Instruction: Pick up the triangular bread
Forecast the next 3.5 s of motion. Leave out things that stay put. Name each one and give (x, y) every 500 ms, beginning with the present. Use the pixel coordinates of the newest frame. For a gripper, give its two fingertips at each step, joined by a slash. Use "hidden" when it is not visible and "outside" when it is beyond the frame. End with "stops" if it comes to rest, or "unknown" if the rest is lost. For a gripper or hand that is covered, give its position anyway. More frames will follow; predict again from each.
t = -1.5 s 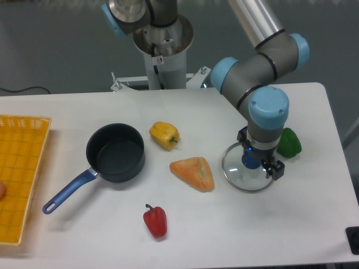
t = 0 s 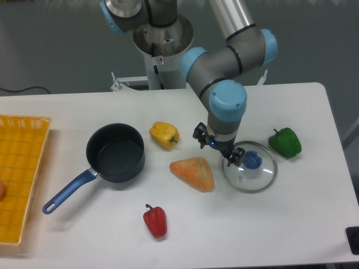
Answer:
gripper: (229, 163)/(204, 146) (212, 170)/(188, 154) (209, 176)/(186, 159) (209, 177)/(187, 161) (203, 173)/(195, 167) (205, 175)/(199, 171) (205, 171)/(200, 167) (198, 168)/(193, 164)

